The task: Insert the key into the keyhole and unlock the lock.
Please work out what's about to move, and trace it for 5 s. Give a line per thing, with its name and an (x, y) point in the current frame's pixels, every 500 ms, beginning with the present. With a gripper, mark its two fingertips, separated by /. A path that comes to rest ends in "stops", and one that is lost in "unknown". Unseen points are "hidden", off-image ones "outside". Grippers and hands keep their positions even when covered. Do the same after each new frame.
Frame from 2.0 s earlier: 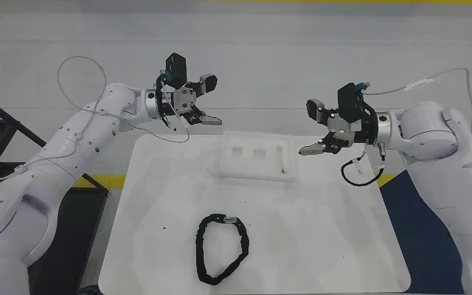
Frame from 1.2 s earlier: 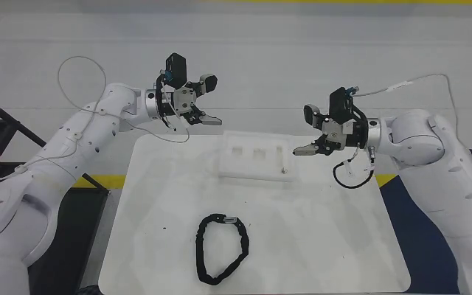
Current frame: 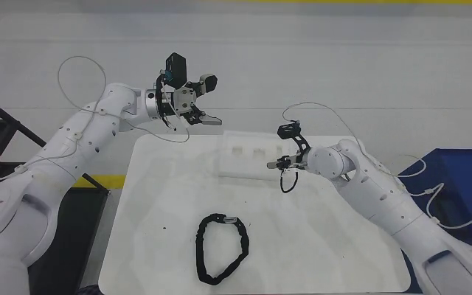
small metal key: (283, 169) hidden hidden hidden hidden (282, 169) (282, 169) (281, 170) (278, 165) (274, 166) (291, 160)
robot's right gripper: (266, 166)/(297, 157) (261, 172)/(290, 166) (260, 172)/(289, 165) (261, 180)/(289, 169) (266, 177)/(286, 170) (274, 172)/(284, 170) (278, 172)/(284, 171) (282, 171)/(283, 170) (280, 166)/(281, 166) (274, 164)/(275, 164) (291, 154)/(292, 154)

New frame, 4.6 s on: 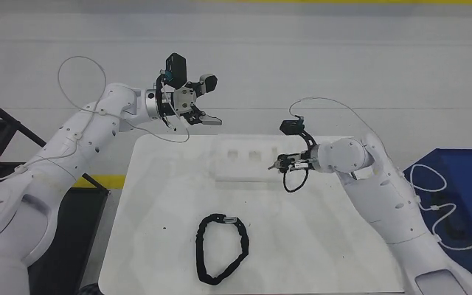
small metal key: (274, 166) (295, 159) (308, 154) stops
robot's left gripper: (216, 80)/(221, 125) (216, 80)/(221, 125) (216, 80)/(221, 125) (213, 87)/(220, 132) (226, 136)/(219, 182) (235, 185)/(217, 226) (235, 196)/(214, 234) (235, 196)/(215, 234) (236, 191)/(222, 232) (229, 200)/(222, 242) (228, 199)/(224, 241)
robot's right gripper: (275, 164)/(276, 164) (300, 151)/(301, 151) (311, 153)/(312, 153) stops

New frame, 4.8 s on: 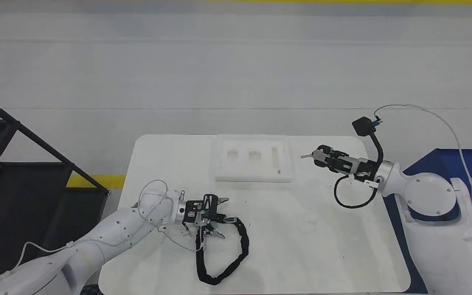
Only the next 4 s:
small metal key: (308, 156) (308, 156) (308, 156) (308, 156) (305, 159) (291, 176) (284, 188) (278, 199) (271, 210)
black chain lock: (222, 248) (222, 248) (221, 247) (222, 246) (229, 235) (241, 206) (246, 207) (250, 207) (255, 207)
robot's left gripper: (228, 198)/(224, 240) (230, 205)/(226, 238) (231, 217)/(231, 223) (237, 215)/(236, 221) (243, 207)/(242, 214) (245, 199)/(245, 208) (246, 196)/(246, 205) (252, 189)/(252, 198) (266, 194)/(266, 202)
robot's right gripper: (311, 153)/(312, 153) (311, 153)/(312, 153) (311, 153)/(312, 153) (311, 153)/(312, 153) (308, 156)/(309, 156) (294, 172)/(295, 172) (293, 177)/(294, 177) (284, 200)/(285, 199) (270, 210)/(271, 210)

